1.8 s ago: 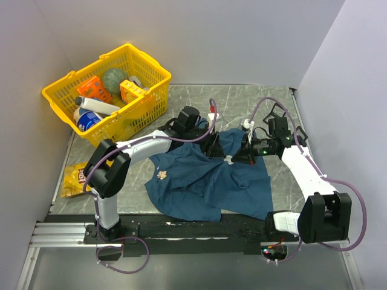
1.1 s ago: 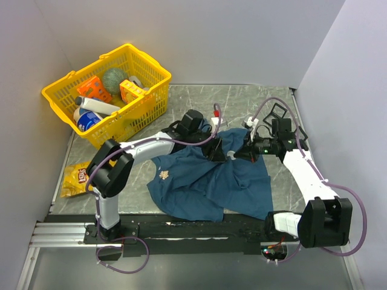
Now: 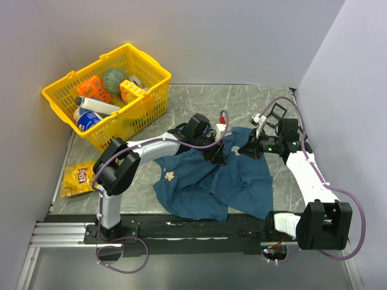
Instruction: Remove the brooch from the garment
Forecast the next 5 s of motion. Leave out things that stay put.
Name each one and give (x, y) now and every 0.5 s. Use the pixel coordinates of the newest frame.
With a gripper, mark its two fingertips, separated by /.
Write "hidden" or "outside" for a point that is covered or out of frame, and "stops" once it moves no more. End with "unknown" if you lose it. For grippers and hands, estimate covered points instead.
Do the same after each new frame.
round white brooch: (236, 151) (235, 150) (234, 149) (236, 144) (239, 140) (241, 141) (244, 142) (241, 144) (237, 148) (234, 157) (232, 166)
robot's left gripper: (225, 161)/(226, 164) (226, 163)/(226, 163) (226, 164)/(226, 164) (226, 166)/(226, 166) (225, 166)/(225, 166) (213, 168)/(213, 170) (204, 151)/(206, 164) (197, 111)/(207, 131) (202, 118)/(210, 139) (218, 147)/(217, 166) (229, 157)/(227, 176)
robot's right gripper: (238, 150)/(238, 150) (239, 149)/(239, 149) (237, 149)/(237, 149) (239, 143)/(239, 143) (241, 140)/(241, 140) (243, 141)/(243, 141) (244, 145)/(244, 145) (244, 144)/(244, 144) (240, 147)/(240, 147) (236, 160)/(236, 160) (236, 166)/(236, 166)

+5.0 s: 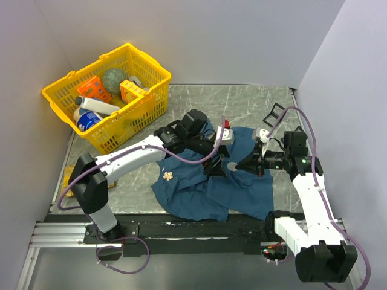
robot's left gripper: (229, 157)/(227, 176) (232, 163)/(232, 179) (232, 167)/(232, 174) (232, 169)/(232, 170) (232, 169)/(231, 176) (232, 168)/(232, 175) (232, 168)/(232, 170) (232, 167)/(232, 168) (232, 167)/(232, 168) (233, 166)/(233, 170) (234, 161)/(234, 174)

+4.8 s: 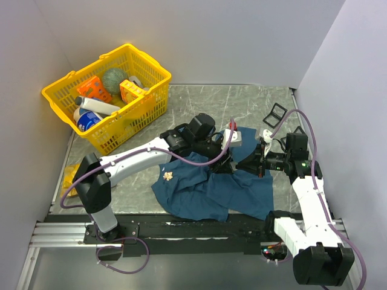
robot's left gripper: (233, 163)/(234, 173) (234, 158)/(234, 176) (234, 158)/(234, 178) (234, 158)/(234, 177) (232, 158)/(233, 170) (232, 159)/(232, 167) (233, 159)/(233, 164) (233, 159)/(233, 162) (233, 159)/(234, 166) stops

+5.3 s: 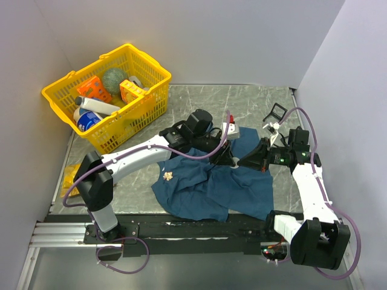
round white brooch: (234, 163) (234, 163) (235, 163) (235, 163) (235, 164) (234, 165) (234, 166) (234, 166) (233, 167) (233, 169) (231, 170)
robot's left gripper: (235, 162)/(235, 165) (235, 162)/(235, 164) (235, 162)/(235, 164) (235, 163)/(235, 165) (235, 164)/(234, 166) (234, 165)/(234, 167) (233, 167)/(233, 169) (232, 168)/(230, 176) (234, 166)/(231, 178) (227, 153)/(226, 172) (203, 131)/(208, 148)
robot's right gripper: (237, 161)/(237, 161) (237, 161)/(237, 161) (238, 161)/(238, 161) (237, 162)/(237, 162) (237, 162)/(237, 162) (237, 163)/(237, 163) (236, 165)/(236, 165) (236, 166)/(236, 166) (237, 166)/(237, 166) (236, 168)/(236, 168) (233, 169)/(233, 169)

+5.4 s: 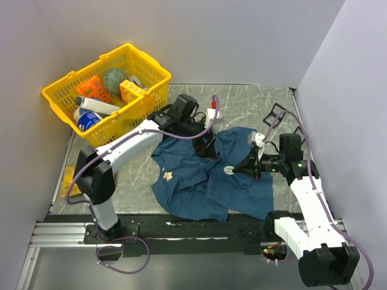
round white brooch: (229, 170) (229, 170) (230, 169) (230, 169) (230, 169) (231, 170) (231, 171) (232, 170) (235, 162) hidden hidden
robot's left gripper: (215, 141)/(218, 157) (223, 148)/(226, 163) (229, 155)/(230, 170) (231, 158)/(232, 172) (230, 157)/(232, 170) (230, 158)/(232, 171) (230, 156)/(232, 170) (231, 155)/(232, 169) (230, 145)/(232, 164) (187, 139)/(195, 158) (165, 145)/(177, 162)
robot's right gripper: (232, 169)/(232, 169) (232, 169)/(232, 169) (233, 168)/(233, 168) (233, 168)/(233, 168) (233, 168)/(233, 168) (233, 169)/(233, 169) (233, 169)/(233, 169) (234, 169)/(234, 169) (236, 164)/(236, 164) (254, 150)/(254, 150) (272, 127)/(272, 127)

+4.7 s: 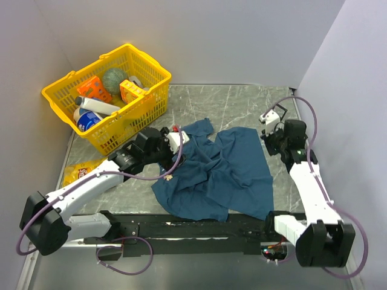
robot's left gripper: (171, 145)/(182, 162) (159, 144)/(171, 161) (143, 144)/(158, 160) (147, 147)/(160, 162) stops
robot's right gripper: (266, 143)/(266, 143) (274, 117)/(274, 117) (267, 116)/(267, 116) (271, 112)/(271, 112) (272, 114)/(272, 114) (272, 115)/(272, 115) (272, 115)/(272, 115) (276, 115)/(276, 115) (274, 117)/(275, 116) (270, 121)/(276, 116) (267, 119)/(275, 113)

